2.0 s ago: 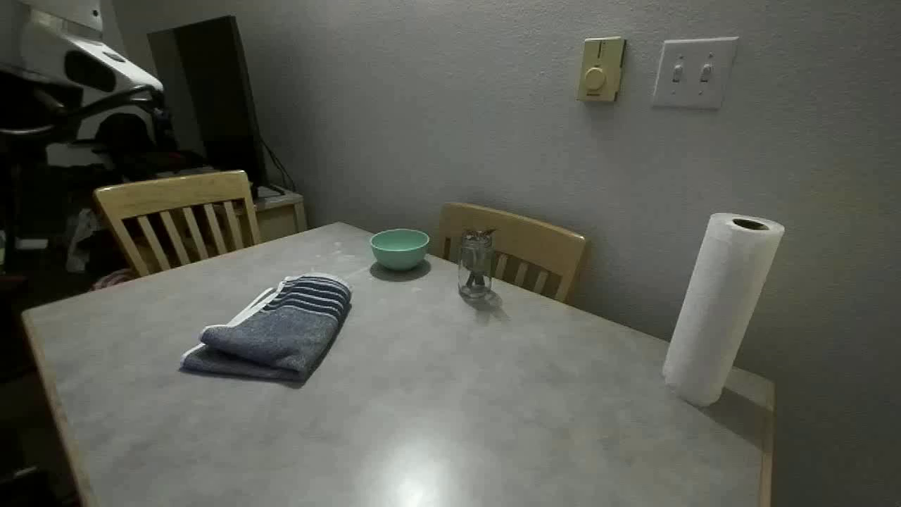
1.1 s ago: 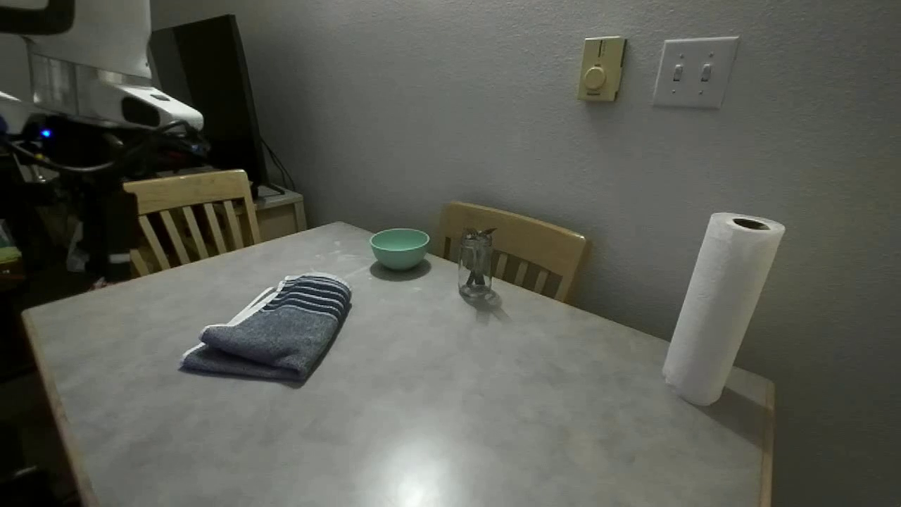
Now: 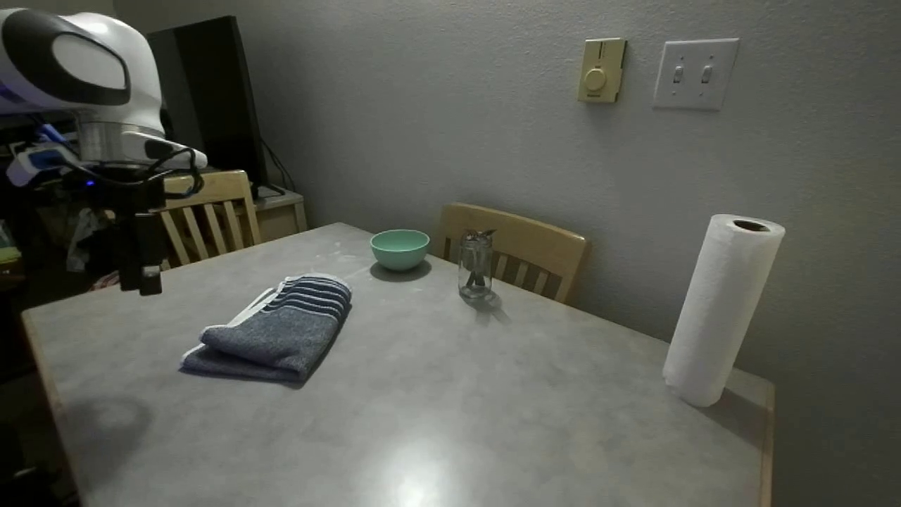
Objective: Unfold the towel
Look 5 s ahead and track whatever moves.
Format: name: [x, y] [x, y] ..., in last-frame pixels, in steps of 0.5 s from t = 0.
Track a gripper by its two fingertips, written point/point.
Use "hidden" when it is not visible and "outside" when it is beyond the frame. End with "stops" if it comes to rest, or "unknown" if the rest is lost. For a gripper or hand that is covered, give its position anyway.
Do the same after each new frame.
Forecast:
gripper: [154, 291]/[134, 287] [161, 299]/[136, 294] [174, 295]/[148, 296] [219, 280]/[196, 295] [247, 292]/[219, 302] [248, 296]/[220, 306] [243, 302]/[214, 312] [251, 310]/[222, 320] [256, 315]/[227, 325] stops

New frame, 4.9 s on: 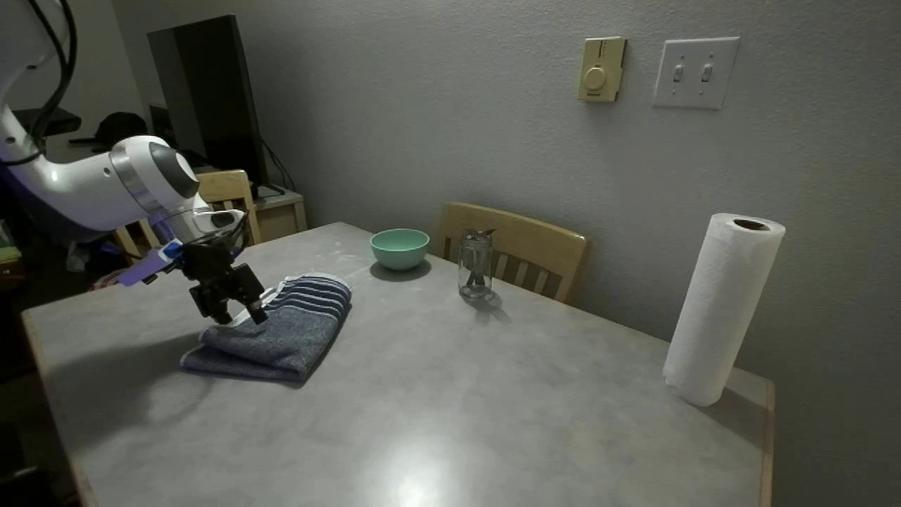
blue striped towel: [275, 331] [278, 332] [282, 332] [282, 331] [282, 330] [282, 327] [282, 319] [259, 313] [250, 313] [251, 320] [271, 329]
gripper: [261, 320]/[232, 330] [261, 321]/[233, 331] [255, 327]/[241, 332] [255, 320]/[249, 322] [253, 314]/[253, 315] [252, 308]/[251, 308] [256, 276]/[255, 277] [251, 251]/[251, 251] [242, 256]/[242, 257] [245, 269]/[245, 270] [286, 261]/[286, 262]

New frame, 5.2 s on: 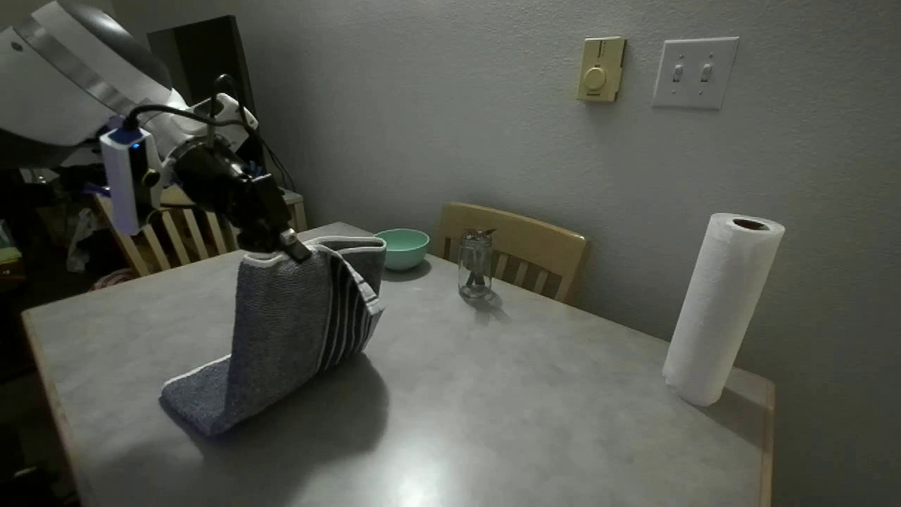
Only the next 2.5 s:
blue striped towel: [282, 332] [290, 345] [302, 368] [327, 412] [332, 421] [332, 421]
gripper: [306, 259]/[305, 260] [321, 275]/[320, 276] [345, 302]/[344, 303] [376, 328]/[362, 347] [285, 341]/[267, 369] [156, 302]/[167, 331]

